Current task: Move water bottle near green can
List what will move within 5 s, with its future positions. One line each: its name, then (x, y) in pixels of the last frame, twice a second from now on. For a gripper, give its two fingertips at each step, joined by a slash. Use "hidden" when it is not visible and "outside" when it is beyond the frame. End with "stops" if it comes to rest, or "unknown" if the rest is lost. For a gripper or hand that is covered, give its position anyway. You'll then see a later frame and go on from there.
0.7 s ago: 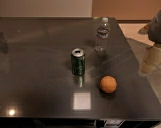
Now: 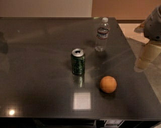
clear plastic water bottle: (102, 35) (102, 35) (102, 35) (102, 35) (102, 35) (102, 35) (102, 35) (102, 35) (101, 34) (100, 36) (97, 42)
robot gripper: (138, 70)/(136, 31) (128, 61)/(128, 27) (121, 51)/(124, 23) (114, 44)/(121, 21) (108, 42)/(116, 22) (105, 42)/(113, 22) (102, 42)/(110, 22) (100, 39)/(106, 25) (99, 35)/(104, 28) (98, 37)/(102, 30) (96, 42)/(100, 34)

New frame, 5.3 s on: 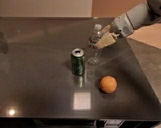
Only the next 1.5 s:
clear plastic water bottle: (95, 45) (93, 48) (92, 49) (92, 49)
robot gripper: (95, 46)/(98, 37) (93, 50)/(96, 40) (93, 52)/(95, 40) (92, 52)/(95, 40)

